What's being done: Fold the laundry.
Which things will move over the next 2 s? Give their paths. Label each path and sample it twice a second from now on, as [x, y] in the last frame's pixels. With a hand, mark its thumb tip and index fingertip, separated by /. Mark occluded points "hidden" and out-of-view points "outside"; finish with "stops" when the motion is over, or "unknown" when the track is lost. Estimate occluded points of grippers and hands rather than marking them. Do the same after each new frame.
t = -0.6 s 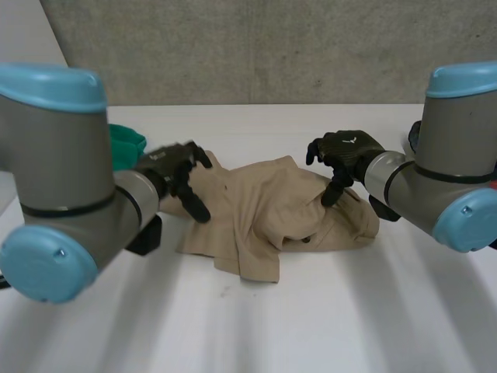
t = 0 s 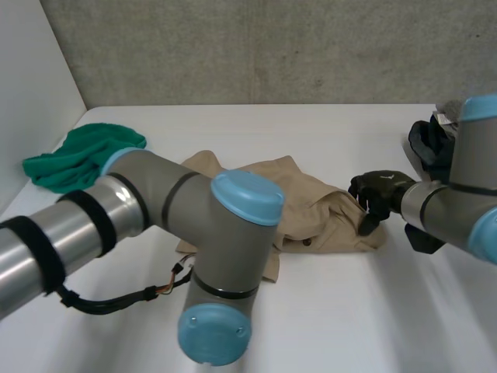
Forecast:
tan shorts: [272, 213] [253, 166] [246, 87] [254, 116] [262, 221]
left black-gloved robot hand: [219, 252]/[228, 222] [164, 150]/[169, 121] outside outside [155, 274]/[168, 256]
right black-gloved robot hand: [363, 232]/[363, 208] [371, 142]/[366, 122] outside outside [379, 268]/[354, 244]

